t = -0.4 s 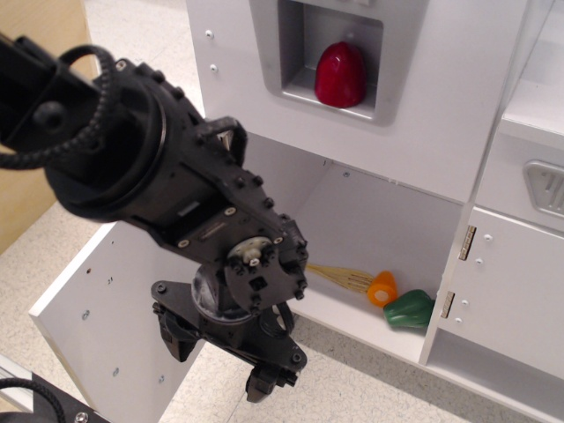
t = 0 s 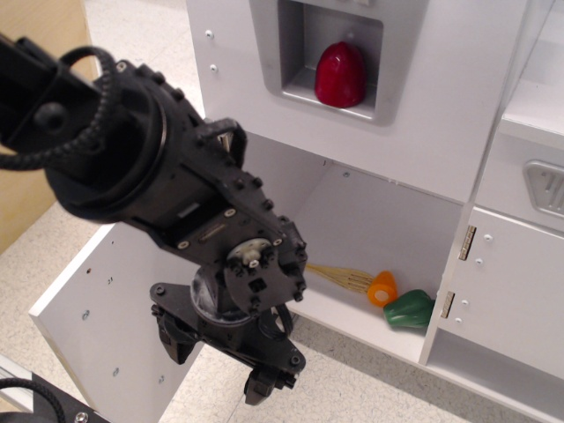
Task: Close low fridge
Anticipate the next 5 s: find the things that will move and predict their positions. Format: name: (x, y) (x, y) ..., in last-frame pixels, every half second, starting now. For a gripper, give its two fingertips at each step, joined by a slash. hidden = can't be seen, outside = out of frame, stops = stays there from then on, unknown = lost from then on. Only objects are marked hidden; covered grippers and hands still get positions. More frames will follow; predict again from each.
white fridge door: (149, 297) (149, 297) (149, 297) (153, 299) (173, 307) (205, 310) (253, 307) (282, 296) (285, 294) (285, 293) (307, 278)
black robot gripper: (180, 363)/(252, 404) (149, 286)/(220, 314) (118, 209)/(187, 225) (126, 200)/(192, 213) (139, 231)/(209, 244) (176, 237)/(246, 243) (219, 225)/(288, 228) (187, 221)/(261, 226) (168, 279)/(236, 288) (193, 302)/(257, 308) (244, 288)/(306, 291)

